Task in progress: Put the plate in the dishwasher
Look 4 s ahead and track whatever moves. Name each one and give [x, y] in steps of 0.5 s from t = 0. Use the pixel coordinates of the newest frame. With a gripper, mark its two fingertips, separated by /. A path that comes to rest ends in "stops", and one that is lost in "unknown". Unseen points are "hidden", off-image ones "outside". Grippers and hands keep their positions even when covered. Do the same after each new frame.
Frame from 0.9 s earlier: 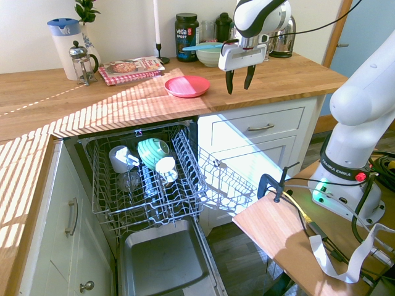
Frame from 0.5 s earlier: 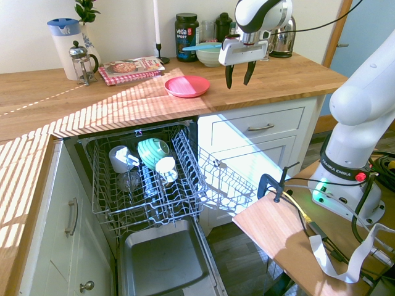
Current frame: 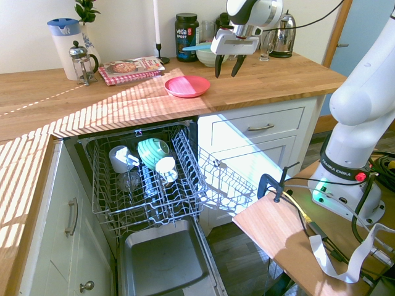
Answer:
pink plate: [187, 86] [187, 86] [187, 86] [184, 87] [182, 89] [182, 63] [141, 98] [136, 153] [133, 176]
robot gripper: [217, 78]/[233, 76] [202, 83]/[217, 84] [198, 84]/[211, 86] [198, 87]/[206, 88] [199, 86]/[202, 86] [195, 51]/[196, 50] [147, 73]/[148, 71] [130, 136]/[131, 133] [121, 173]/[122, 170]

